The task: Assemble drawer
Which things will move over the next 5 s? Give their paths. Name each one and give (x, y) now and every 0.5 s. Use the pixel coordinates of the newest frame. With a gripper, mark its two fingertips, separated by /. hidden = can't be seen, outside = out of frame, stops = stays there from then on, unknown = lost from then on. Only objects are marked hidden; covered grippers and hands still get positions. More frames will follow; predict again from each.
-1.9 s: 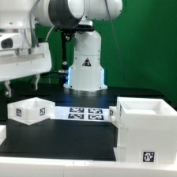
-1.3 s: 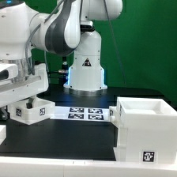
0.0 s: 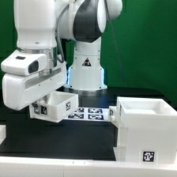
white drawer tray with knob: (54, 106) (51, 107) (57, 110) (54, 123) (52, 129) (51, 139) (51, 141) (51, 141) (51, 141) (52, 140) (55, 139)
gripper: (40, 113)/(41, 112) (37, 114)/(38, 114) (45, 118)/(46, 117) (40, 130)/(40, 129) (43, 137)/(44, 136) (42, 137)/(48, 128) (37, 121)/(46, 111) (43, 117)/(50, 107) (48, 123)/(54, 113) (43, 137)/(47, 124) (42, 135)/(45, 126)

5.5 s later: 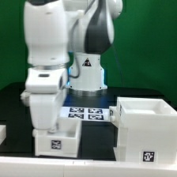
white drawer tray with knob: (58, 137) (83, 138) (94, 141) (98, 144) (102, 146) (100, 146) (100, 145) (105, 146) (110, 146) (116, 147) (116, 149)
gripper: (55, 130)/(56, 129) (82, 130)/(82, 129) (87, 133)/(87, 132) (93, 137)/(93, 136) (91, 141)/(91, 140) (91, 141)/(91, 141) (92, 141)/(92, 140) (101, 142)/(102, 141) (102, 142)/(102, 141) (104, 142)/(103, 141) (107, 137)/(106, 131)

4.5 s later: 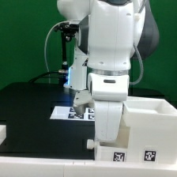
white drawer tray with knob: (116, 147) (116, 149) (116, 149) (120, 148) (135, 146) stops
large white drawer housing: (148, 131) (147, 131) (147, 131) (146, 131) (144, 130) stops
gripper: (104, 142)/(103, 141) (107, 137)/(106, 131) (82, 133)/(82, 121) (93, 153)/(96, 139) (109, 153)/(110, 140) (93, 154)/(97, 140) (79, 133)/(87, 124) (75, 127)/(86, 119) (86, 109)/(93, 105) (104, 108)/(106, 104) (116, 108)/(112, 104)

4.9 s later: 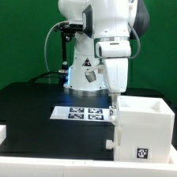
gripper: (115, 108)/(113, 103) (121, 107)/(108, 104) (127, 104)/(116, 102) (142, 100)/(130, 99) (133, 90)/(122, 91) (132, 108)/(120, 109) (136, 110)/(120, 111) (131, 92)/(120, 92) (128, 77)/(117, 77) (120, 74)/(115, 73) (130, 80)/(126, 79)

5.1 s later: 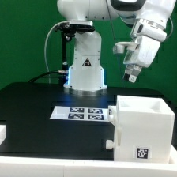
white drawer tray with knob: (127, 119) (127, 119) (127, 119) (127, 119) (126, 119) (126, 119) (123, 118) (99, 111) (88, 107) (87, 101) (82, 97)
gripper: (132, 81)/(127, 80) (133, 84)/(129, 82) (129, 96)/(120, 89) (128, 105)/(120, 95) (122, 118)/(115, 106) (122, 117)/(118, 110) (121, 113)/(120, 112) (100, 97)/(100, 96) (87, 96)/(88, 95) (86, 84)/(87, 83) (81, 80)/(81, 79)

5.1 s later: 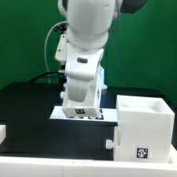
white drawer tray with knob: (82, 97) (84, 99) (79, 101) (71, 103) (58, 109) (44, 114) (40, 122) (47, 134) (48, 137) stops
gripper: (82, 81)/(82, 80) (82, 83)/(82, 82) (77, 87)/(77, 86) (68, 93)/(68, 92) (59, 105)/(59, 105) (55, 115)/(55, 115) (41, 117)/(42, 117) (52, 124)/(53, 124) (49, 127)/(57, 123) (49, 136)/(55, 129) (48, 136)/(53, 129)

